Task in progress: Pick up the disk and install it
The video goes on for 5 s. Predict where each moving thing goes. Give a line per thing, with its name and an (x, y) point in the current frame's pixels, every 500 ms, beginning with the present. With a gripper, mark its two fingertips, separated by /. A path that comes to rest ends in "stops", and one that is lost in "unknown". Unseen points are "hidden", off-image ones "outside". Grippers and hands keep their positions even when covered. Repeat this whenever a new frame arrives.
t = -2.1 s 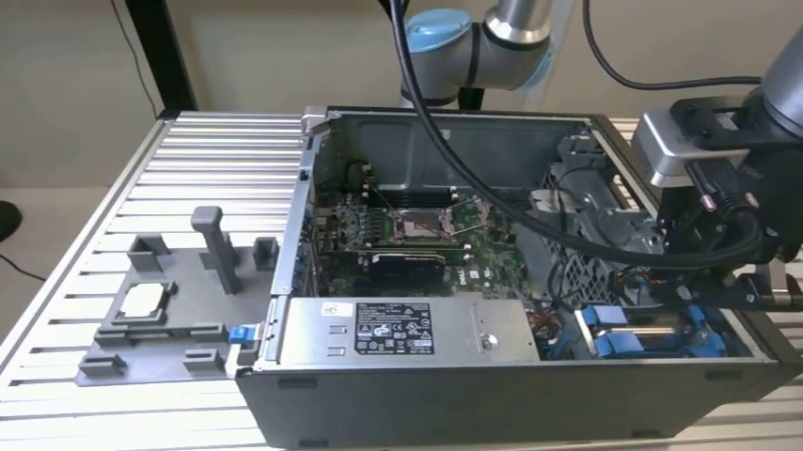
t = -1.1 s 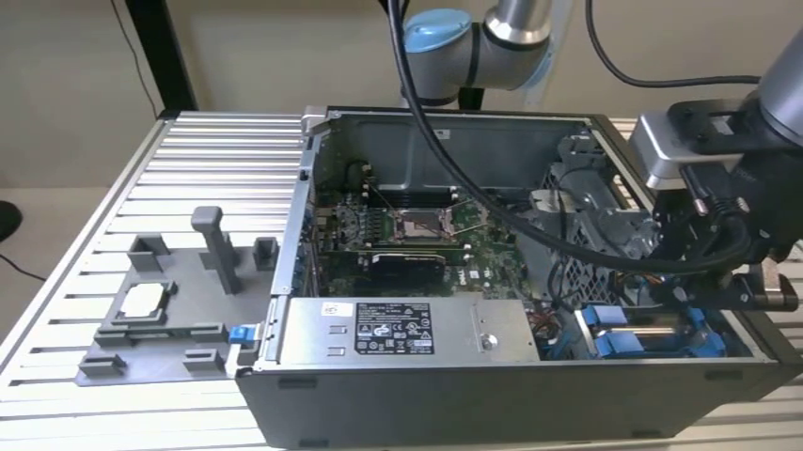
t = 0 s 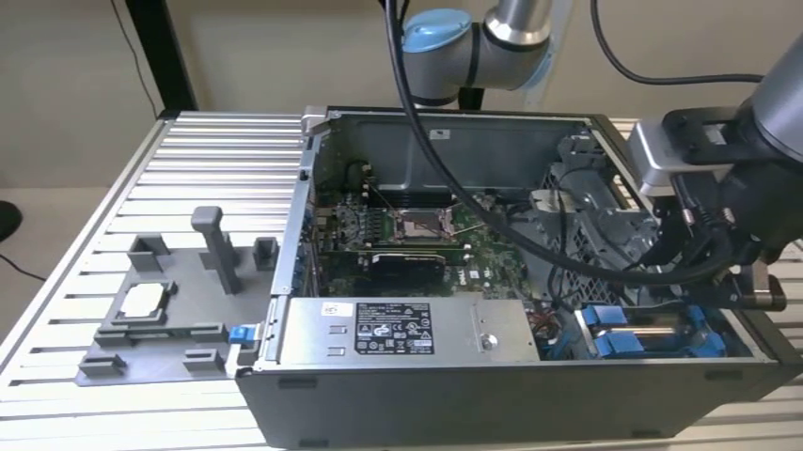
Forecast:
gripper: (652, 228)/(684, 315) (654, 227)/(685, 315) (653, 231)/(684, 318) (653, 223)/(679, 310) (653, 222)/(678, 309) (656, 223)/(681, 309) (660, 226)/(685, 313) (666, 232)/(692, 321) (668, 235)/(694, 325) (672, 235)/(701, 326) (666, 242)/(697, 333)

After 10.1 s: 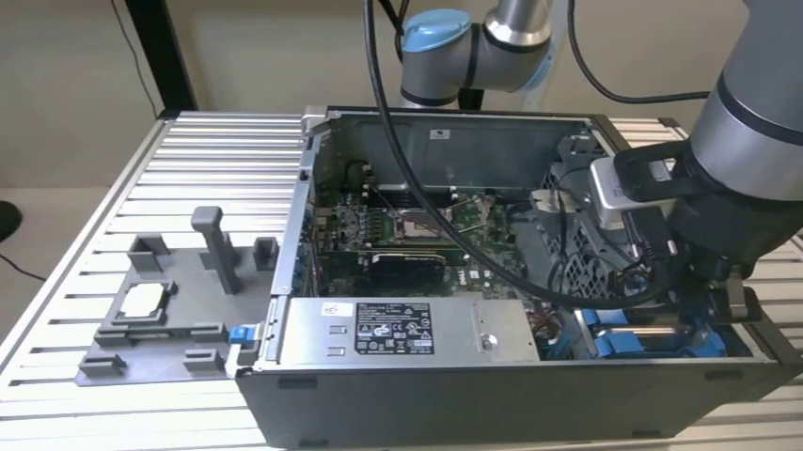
gripper: (654, 239)/(688, 326) (655, 240)/(689, 326) (656, 241)/(689, 325) (667, 286)/(667, 286) (667, 286)/(667, 286) (667, 287)/(667, 287) (669, 289)/(669, 289) (676, 299)/(676, 299) (676, 307)/(676, 307) (662, 308)/(662, 308) (663, 305)/(663, 305)

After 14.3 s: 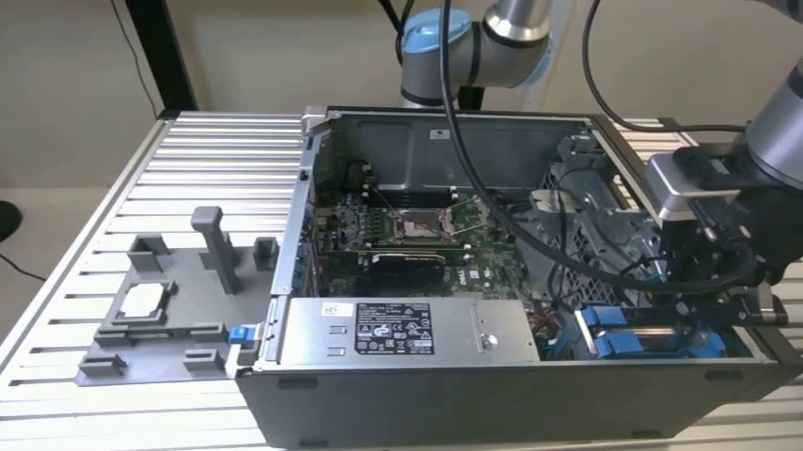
gripper: (666, 310)/(666, 310) (666, 310)/(666, 310) (666, 310)/(666, 310) (654, 266)/(695, 345) (655, 263)/(698, 343) (662, 255)/(706, 335) (663, 253)/(708, 334) (677, 298)/(677, 298) (678, 297)/(678, 297) (685, 295)/(685, 295) (685, 294)/(685, 294)

